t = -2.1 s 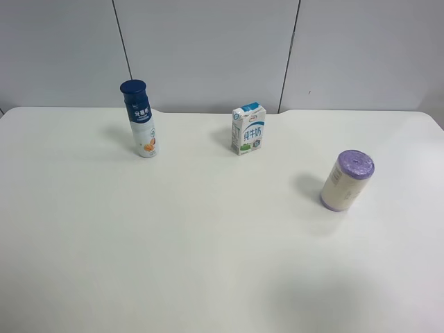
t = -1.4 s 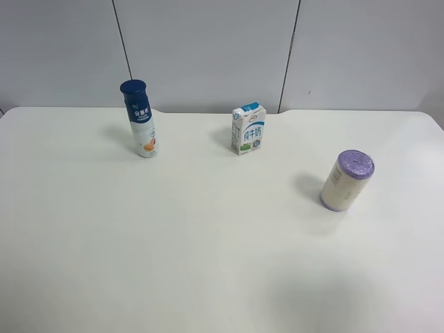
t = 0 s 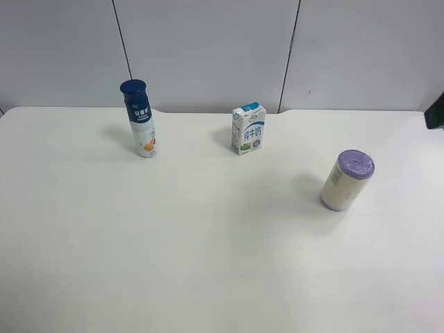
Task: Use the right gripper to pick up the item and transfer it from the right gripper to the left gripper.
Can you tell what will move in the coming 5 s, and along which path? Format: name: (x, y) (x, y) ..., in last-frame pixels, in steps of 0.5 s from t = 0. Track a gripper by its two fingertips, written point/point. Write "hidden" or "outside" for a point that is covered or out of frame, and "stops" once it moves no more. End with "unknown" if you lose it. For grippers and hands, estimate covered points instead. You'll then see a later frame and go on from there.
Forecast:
cream roll with purple ends: (347, 180) (347, 180) (347, 180) (347, 180) (342, 170) (332, 152) (323, 134) (286, 139) (241, 151) (215, 155) (192, 146)
left gripper: outside outside outside outside outside outside outside outside outside (65, 237)/(44, 155) (130, 209)/(112, 128)
right gripper: (428, 129)/(443, 128) (373, 143)/(436, 140) (339, 163)/(393, 157) (331, 177)/(381, 172) (325, 173)/(367, 166) (320, 153)/(351, 145) (315, 132)/(335, 124) (281, 140)/(295, 126) (238, 155)/(248, 135) (212, 160)/(222, 135) (188, 152)/(200, 127)

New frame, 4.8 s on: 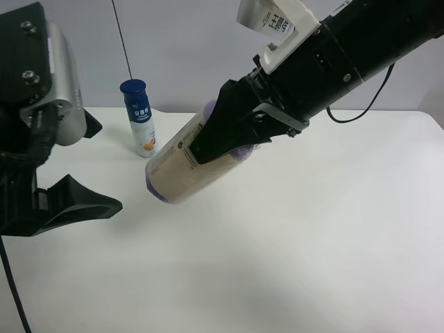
cream roll with purple ends: (198, 153) (179, 132) (174, 127) (175, 127) (175, 127) (175, 126) (173, 123) stops
left gripper: (123, 206)/(102, 127) (147, 215)/(132, 132) (166, 206)/(146, 126) (172, 196)/(153, 127) (178, 185)/(159, 128) (181, 179)/(162, 128) stops
right gripper: (195, 159)/(206, 133) (172, 138)/(186, 115) (162, 130)/(180, 108) (164, 133)/(181, 110) (167, 136)/(183, 113) (168, 136)/(184, 112) (167, 132)/(183, 109) (161, 141)/(182, 107) (190, 195)/(214, 143) (277, 216)/(298, 151) (404, 169)/(423, 118)

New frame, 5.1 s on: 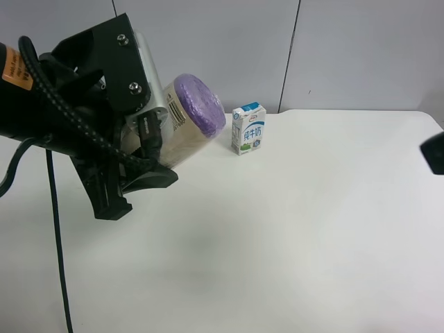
cream roll with purple ends: (172, 123) (171, 126) (169, 128) (170, 126) (172, 124) (173, 123) (120, 128) (70, 142) (82, 165) (95, 185) (102, 187)
left gripper: (178, 178)/(161, 128) (177, 180)/(160, 130) (176, 182)/(158, 132) (177, 180)/(159, 130) (178, 179)/(160, 129) (179, 177)/(162, 128) (131, 171)/(106, 132) (81, 173)/(52, 145) (96, 197)/(69, 170) (107, 212)/(79, 187) (114, 212)/(74, 187)

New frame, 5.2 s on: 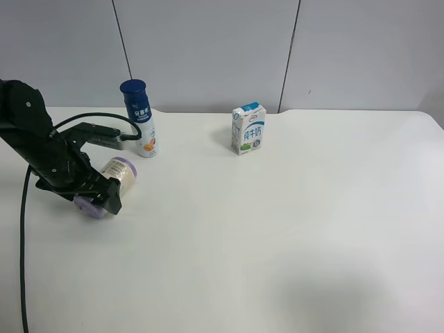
left gripper: (118, 212)/(72, 187) (119, 210)/(71, 186) (101, 186)/(53, 165) (62, 171)/(13, 148) outside outside outside outside outside outside outside

